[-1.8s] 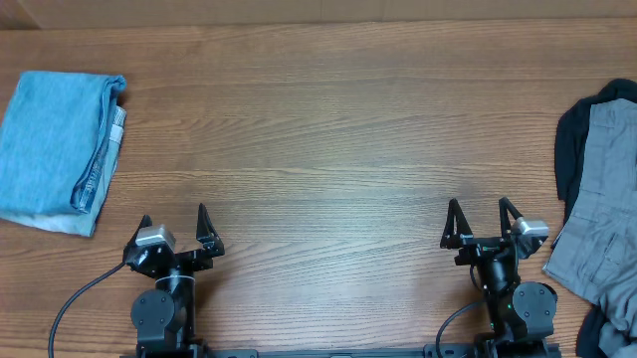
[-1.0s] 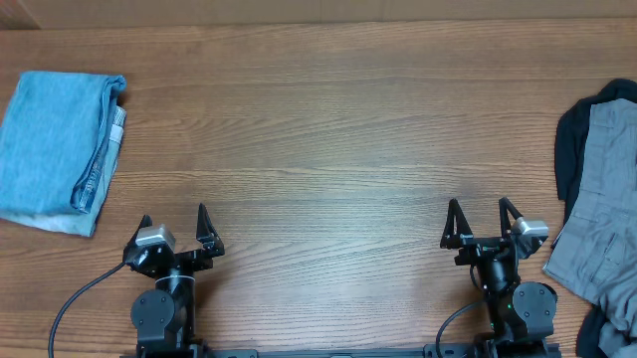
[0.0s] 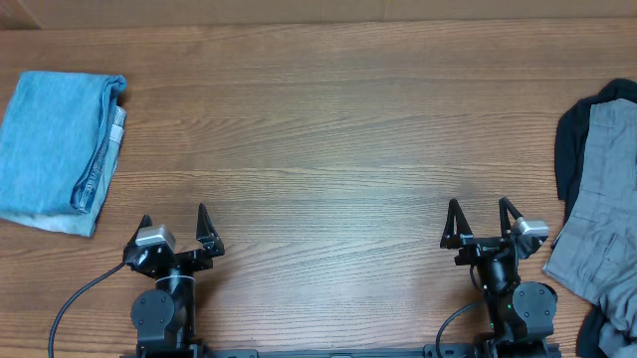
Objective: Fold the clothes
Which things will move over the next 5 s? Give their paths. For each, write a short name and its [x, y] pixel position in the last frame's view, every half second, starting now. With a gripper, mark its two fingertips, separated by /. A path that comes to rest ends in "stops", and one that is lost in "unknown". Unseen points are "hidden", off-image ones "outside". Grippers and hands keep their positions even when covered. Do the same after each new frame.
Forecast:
grey shorts: [607, 219] [607, 219] [607, 219] [607, 219] [607, 219] [607, 219] [601, 217] [594, 216] [587, 214] [577, 194] [577, 199]
black garment with patterned lining: [599, 194] [599, 194] [599, 194] [599, 194] [599, 194] [599, 194] [589, 194] [576, 194] [563, 194] [552, 197] [552, 197]
robot's right gripper: [453, 200]/[500, 200] [453, 200]/[500, 200] [465, 196]/[510, 198] [509, 142]/[568, 163] [595, 168]/outside [571, 220]/[596, 245] [563, 231]/[588, 262] [574, 248]/[574, 248] outside outside [560, 69]/[589, 78]

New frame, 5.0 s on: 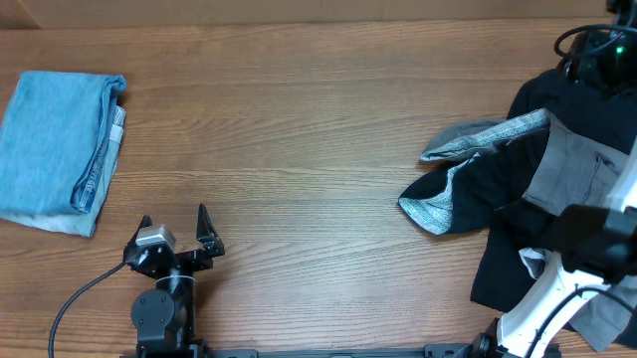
grey shorts: [577, 199] [577, 200] [475, 137] [337, 135] [292, 189] stops
black garment with patterned lining: [552, 197] [552, 197] [552, 197] [552, 197] [552, 197] [561, 199] [590, 199] [597, 200] [598, 203] [604, 190] [607, 181]
robot's right gripper: [560, 69]/[589, 78] [529, 133]/[536, 134] outside [332, 14]/[332, 14] [456, 93]/[456, 93] [505, 192]/[505, 192] [608, 206]/[608, 207] [618, 129]/outside [527, 206]/[546, 245] outside outside

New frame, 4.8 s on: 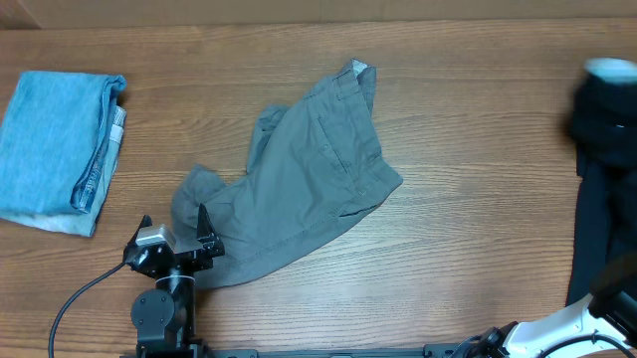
grey shorts: [294, 187] [294, 187] [294, 187] [293, 187] [292, 187] [289, 185] [286, 183] [288, 176] [293, 170] stops
black garment with patterned lining: [608, 179] [605, 184] [601, 188] stops
robot's left gripper: [150, 218]/[201, 206] [150, 218]/[201, 206] [150, 218]/[201, 206] [150, 218]/[201, 206] [150, 218]/[201, 206] [150, 218]/[201, 206] [150, 218]/[201, 206] [181, 214]/[230, 217] [225, 260]/[274, 257] [254, 263]/[276, 270] [249, 282]/[277, 289]
robot's right gripper: outside [556, 69]/[556, 69] [408, 142]/[431, 137] [386, 184]/[407, 181] [379, 181]/[393, 180] [364, 184]/[391, 205] [380, 174]/[380, 174] [376, 136]/[376, 137] [374, 109]/[374, 109] [376, 107]/[376, 107] [379, 106]/[379, 106]

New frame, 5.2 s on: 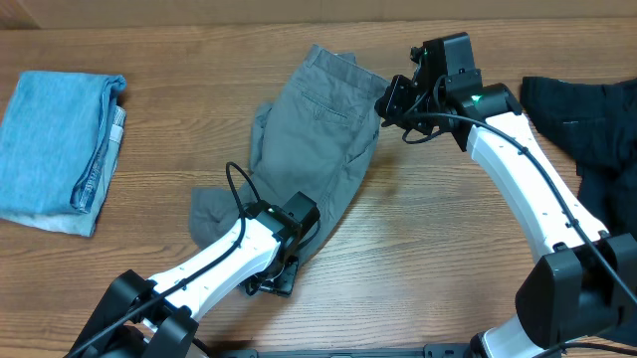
grey shorts: [295, 169] [295, 169] [304, 158] [326, 131] [317, 109] [319, 129] [346, 149] [359, 142] [358, 134] stops
robot's left gripper: [248, 283]/[277, 290] [253, 284]/[272, 288] [269, 292]/[270, 292] [246, 193]/[247, 193] [164, 65]/[165, 65] [69, 65]/[69, 65] [163, 64]/[163, 64] [224, 34]/[225, 34] [204, 45]/[223, 41] [252, 115]/[254, 115] [254, 184]/[292, 182]
robot's right gripper: [379, 106]/[379, 106] [379, 105]/[379, 105] [379, 105]/[379, 105] [396, 81]/[397, 81] [457, 34]/[457, 34] [535, 52]/[536, 52] [533, 73]/[533, 73] [450, 13]/[455, 17] [440, 52]/[474, 62] [475, 109]/[475, 109] [457, 145]/[457, 145]

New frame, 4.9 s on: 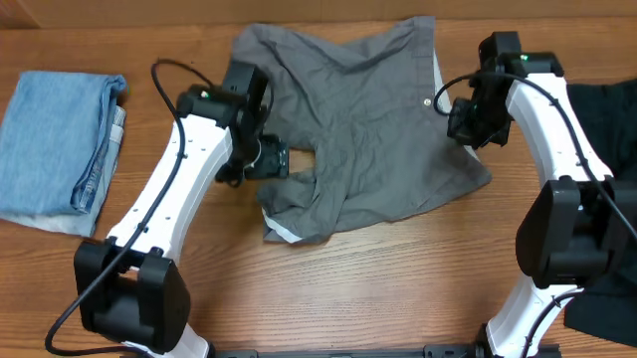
robot's left gripper: [244, 175]/[284, 172] [265, 187]/[294, 191] [257, 178]/[259, 178] [221, 187]/[251, 174] [262, 218]/[276, 207] [257, 169]/[257, 169] [221, 126]/[230, 119] [248, 170]/[274, 150] [247, 184]/[275, 169] [232, 121]/[237, 116] [269, 114]/[269, 114]
robot's right gripper: [459, 141]/[459, 141] [454, 145]/[455, 145] [447, 165]/[447, 165] [447, 165]/[447, 165] [447, 165]/[447, 165] [447, 165]/[447, 165] [447, 165]/[447, 165] [446, 164]/[446, 164] [446, 165]/[446, 165] [446, 164]/[446, 164] [426, 133]/[426, 133]

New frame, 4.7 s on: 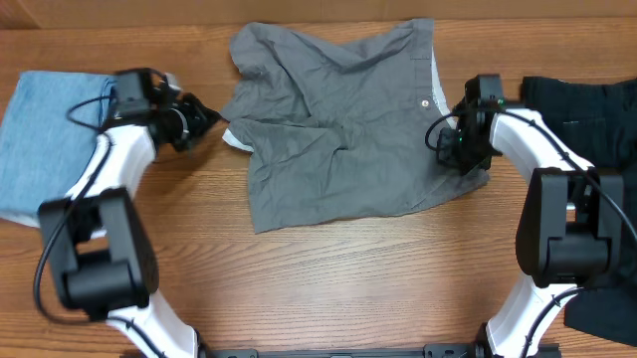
grey shorts: [348, 129] [349, 129] [350, 129] [350, 129] [350, 131] [349, 141] [344, 162] stops
robot's left gripper: [222, 121]/[224, 118] [298, 145]/[298, 145] [266, 155]/[266, 155] [263, 139]/[267, 137] [291, 198]/[297, 196] [278, 232]/[278, 232] [253, 250]/[253, 250] [251, 97]/[251, 97] [265, 126]/[265, 126] [248, 142]/[248, 142] [174, 113]/[227, 94]
robot's right gripper: [445, 161]/[448, 162] [405, 141]/[405, 141] [413, 163]/[413, 163] [425, 140]/[435, 141] [448, 168]/[448, 168] [432, 207]/[432, 207] [442, 227]/[444, 227] [428, 107]/[428, 107] [423, 106]/[424, 106] [433, 97]/[440, 99] [475, 62]/[517, 83]

